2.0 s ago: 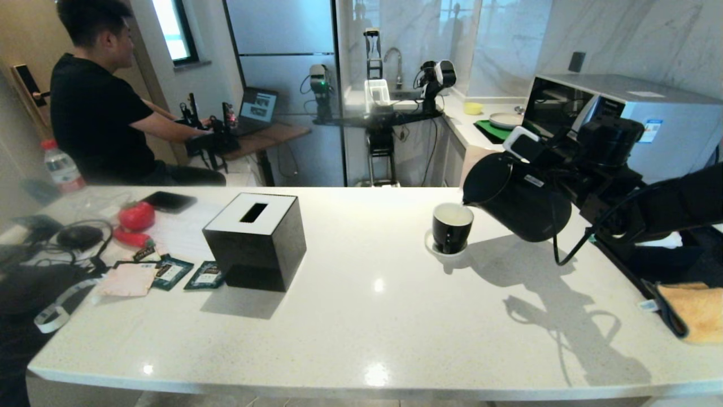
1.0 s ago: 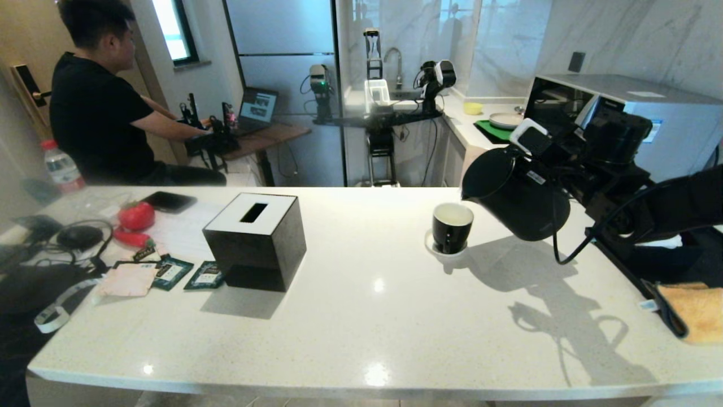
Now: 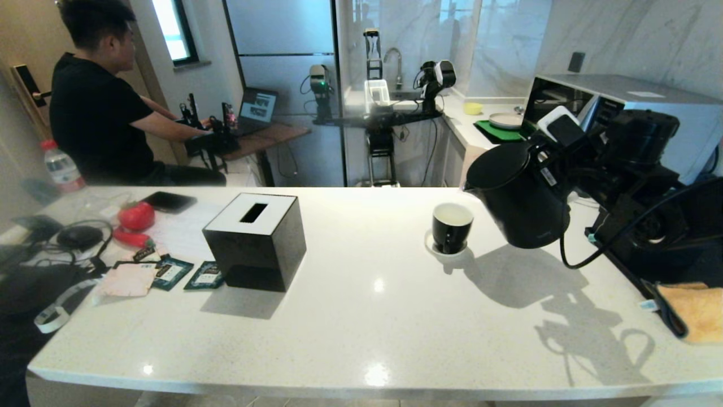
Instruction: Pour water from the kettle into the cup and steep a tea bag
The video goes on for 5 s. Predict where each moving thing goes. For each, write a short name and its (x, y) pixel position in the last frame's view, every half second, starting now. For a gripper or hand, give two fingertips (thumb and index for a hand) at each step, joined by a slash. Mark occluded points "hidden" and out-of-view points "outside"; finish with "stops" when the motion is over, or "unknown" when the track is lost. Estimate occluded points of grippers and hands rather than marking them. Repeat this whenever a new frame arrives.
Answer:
black electric kettle: (521, 192) (530, 190) (583, 184) (643, 181) hidden hidden hidden hidden hidden hidden hidden
hand on the right: (208, 131)/(216, 132) (208, 131)/(216, 132) (208, 131)/(216, 132) (208, 131)/(216, 132) (208, 131)/(216, 132) (208, 131)/(216, 132) (208, 131)/(216, 132) (208, 131)/(216, 132) (209, 131)/(217, 132) (209, 130)/(217, 132) (233, 122)/(244, 121)
hand on the left: (181, 122)/(189, 122) (181, 122)/(189, 122) (181, 122)/(189, 122) (181, 122)/(189, 122) (181, 122)/(189, 122) (181, 122)/(189, 122) (181, 122)/(189, 122) (181, 122)/(189, 122) (183, 122)/(191, 122) (202, 119)/(212, 117) (188, 118)/(197, 118)
robot's right gripper: (539, 135)/(551, 127) (555, 135)/(568, 128) (606, 132)/(621, 128) (696, 134)/(717, 132) outside outside outside outside outside outside outside

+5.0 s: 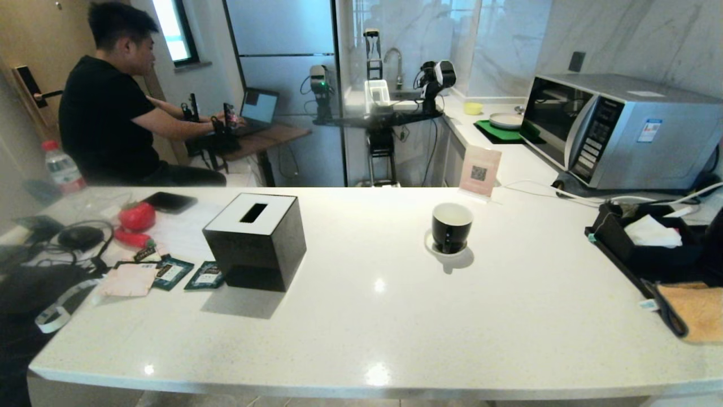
hand on the right: (233, 122)/(244, 121) (237, 123)/(248, 123) (241, 124)/(252, 124) (242, 122)/(253, 122) (243, 122)/(254, 122) (245, 126)/(257, 126) (246, 128)/(258, 128) (245, 125)/(256, 125) (245, 123)/(256, 123) (248, 124)/(260, 124) (243, 123)/(254, 123)

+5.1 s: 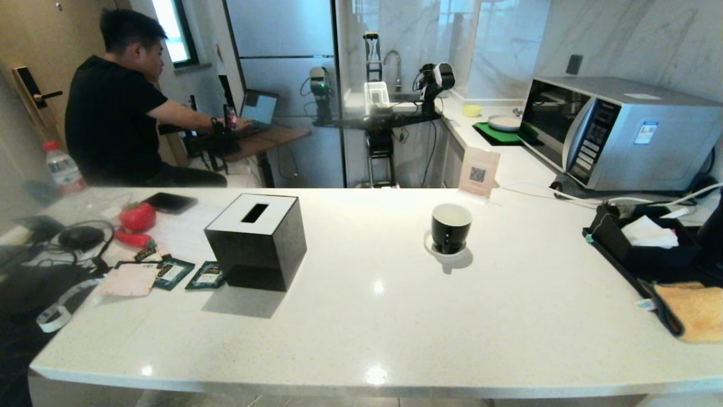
robot's right gripper: outside outside outside outside outside outside outside outside outside (708, 143)/(710, 143) (673, 137)/(675, 137)

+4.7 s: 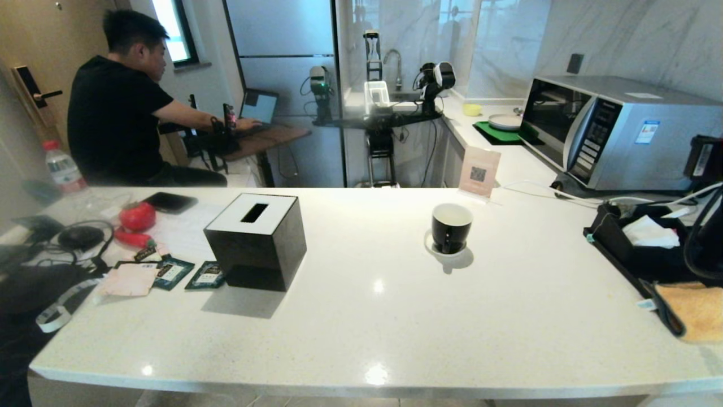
robot's right gripper: (686, 134)/(688, 134) (676, 150)/(677, 150) (666, 166)/(668, 166) (636, 178)/(667, 179) (622, 189)/(669, 191) (613, 188)/(665, 190) (605, 196)/(657, 199) (604, 200)/(655, 204) (604, 204)/(655, 207) stops

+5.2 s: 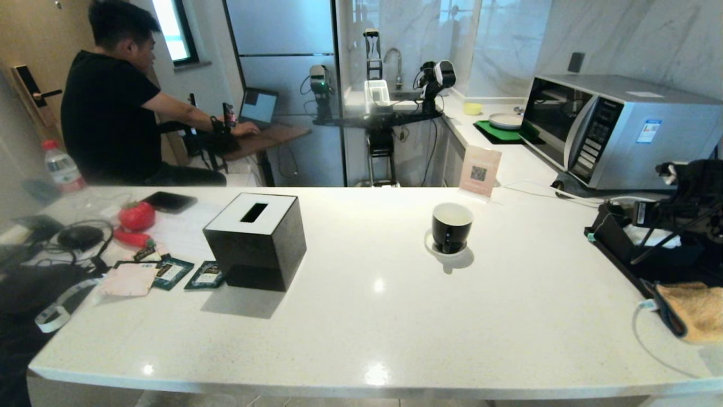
hand on the right: (247, 129)/(260, 130) (247, 129)/(260, 130) (245, 125)/(256, 127) (162, 117)/(168, 124) (146, 142)/(153, 150) (165, 172)/(175, 177) (169, 176)/(180, 181) (173, 177)/(184, 182) (175, 178)/(186, 184) (181, 179)/(191, 184) (185, 179)/(196, 183)
hand on the left: (147, 66)/(152, 58) (147, 66)/(152, 58) (212, 115)/(223, 112) (160, 106)/(167, 98) (151, 134)/(159, 135) (166, 166)/(175, 173) (170, 170)/(179, 177) (172, 171)/(181, 178) (173, 172)/(182, 178) (176, 172)/(185, 178) (179, 172)/(188, 177)
robot's right gripper: (613, 206)/(644, 208) (630, 204)/(631, 204) (634, 198)/(635, 198) (639, 194)/(641, 194) (645, 194)/(647, 194) (642, 196)/(649, 196) (622, 201)/(659, 202) (615, 203)/(662, 204) (611, 204)/(661, 205) stops

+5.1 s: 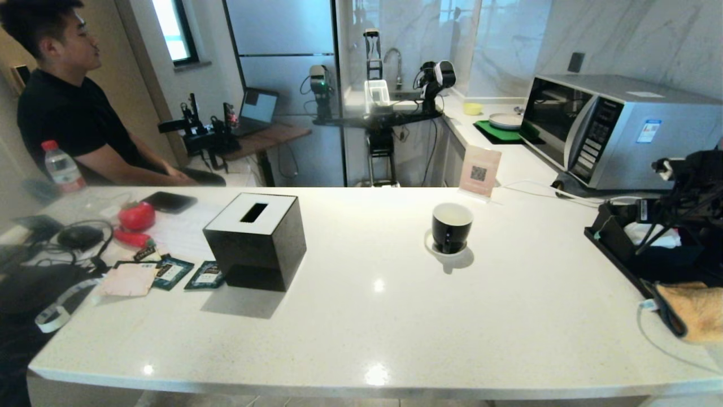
white paper napkin: (653, 233) (653, 233) (653, 233) (653, 233) (653, 233) (655, 229) (657, 228) (657, 228) (659, 226) (667, 224) (674, 225)
tea bag with green tag: (615, 215) (615, 215) (615, 215) (615, 215) (617, 217) (620, 216) (621, 216) (621, 215) (623, 212) (630, 210) (635, 211)
robot's right gripper: (607, 205)/(658, 206) (606, 206)/(656, 206) (605, 207)/(656, 207) (618, 208)/(641, 208) (629, 207)/(630, 207) (634, 200)/(635, 200) (639, 194)/(640, 194) (642, 198)/(643, 198) (649, 192)/(650, 192) (656, 186)/(658, 186) (661, 183)/(662, 183)

